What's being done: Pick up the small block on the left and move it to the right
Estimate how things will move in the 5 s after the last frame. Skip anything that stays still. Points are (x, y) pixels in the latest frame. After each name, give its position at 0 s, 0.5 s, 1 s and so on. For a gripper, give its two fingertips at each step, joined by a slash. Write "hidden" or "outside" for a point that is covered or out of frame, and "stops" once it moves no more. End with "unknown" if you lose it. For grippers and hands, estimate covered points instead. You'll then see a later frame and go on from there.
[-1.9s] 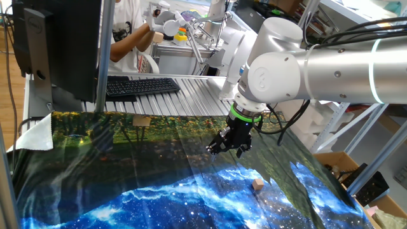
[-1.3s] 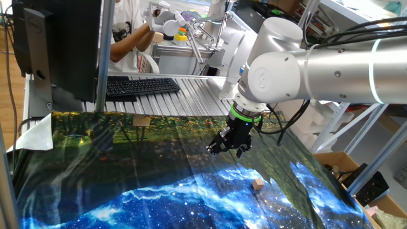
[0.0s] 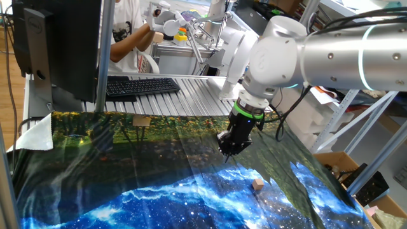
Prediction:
gripper: (222, 162)/(224, 162) (222, 162)/(224, 162) (222, 162)/(224, 162) (222, 162)/(224, 162) (222, 162)/(224, 162) (238, 165)/(238, 165) (246, 164)/(246, 164) (254, 163)/(254, 163) stops

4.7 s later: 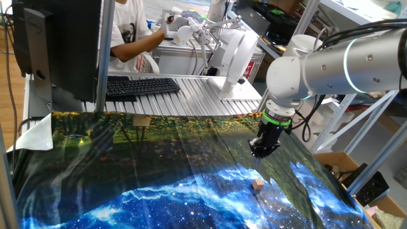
gripper: (256, 163)/(256, 163) (256, 163)/(256, 163) (255, 163)/(255, 163) (255, 163)/(255, 163) (255, 163)/(255, 163) (255, 164)/(255, 164) (255, 163)/(255, 163) (256, 164)/(256, 164) (256, 164)/(256, 164) (259, 167)/(259, 167) (264, 171)/(264, 171)

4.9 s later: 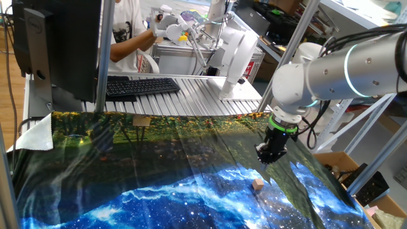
gripper: (264, 171)/(264, 171) (266, 174)/(266, 174) (265, 174)/(265, 174) (264, 175)/(264, 175) (262, 176)/(262, 176) (261, 176)/(261, 176) (261, 177)/(261, 177) (258, 177)/(262, 177) (255, 177)/(264, 177) stops

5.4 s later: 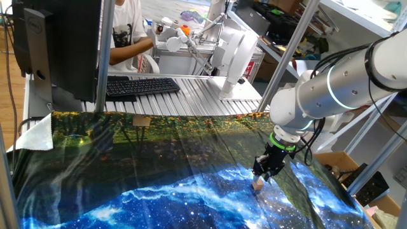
small wooden block: (258, 184) (258, 184) (258, 184) (258, 184) (258, 184) (257, 184) (258, 182) (261, 178) (258, 176) (255, 176) (253, 176)
gripper: (255, 180)/(264, 180) (254, 181)/(263, 181) (253, 182)/(262, 182) (252, 183)/(261, 183) (252, 184)/(260, 184) (253, 184)/(259, 184) (255, 182)/(261, 182) (256, 178)/(262, 179) (252, 176)/(258, 176) (249, 177)/(255, 178) (248, 177)/(253, 178)

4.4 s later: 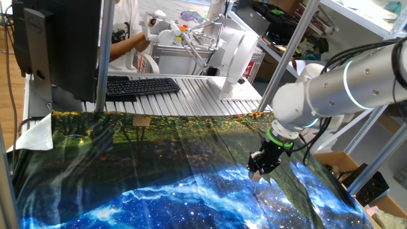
small wooden block: (255, 176) (253, 176) (252, 176) (252, 176) (252, 176) (252, 176) (252, 176) (252, 177) (246, 177) (234, 179) (218, 185)
gripper: (250, 177)/(256, 178) (247, 177)/(253, 177) (248, 177)/(254, 177) (248, 177)/(253, 177) (248, 178)/(254, 177) (248, 178)/(253, 177) (248, 178)/(253, 177) (248, 178)/(253, 177) (243, 178)/(248, 177) (230, 179)/(236, 179) (212, 186)/(219, 186)

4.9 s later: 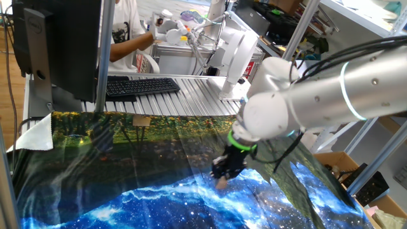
small wooden block: (221, 183) (208, 191) (195, 200) (193, 201) (191, 202) (188, 204) stops
gripper: (212, 186)/(219, 186) (198, 195)/(205, 195) (189, 200)/(196, 200) (185, 202)/(192, 203) (185, 203)/(192, 203) (183, 204)/(191, 204) (183, 205)/(190, 205) (181, 205)/(190, 205) (177, 202)/(195, 203) (179, 194)/(202, 195) (187, 190)/(209, 192)

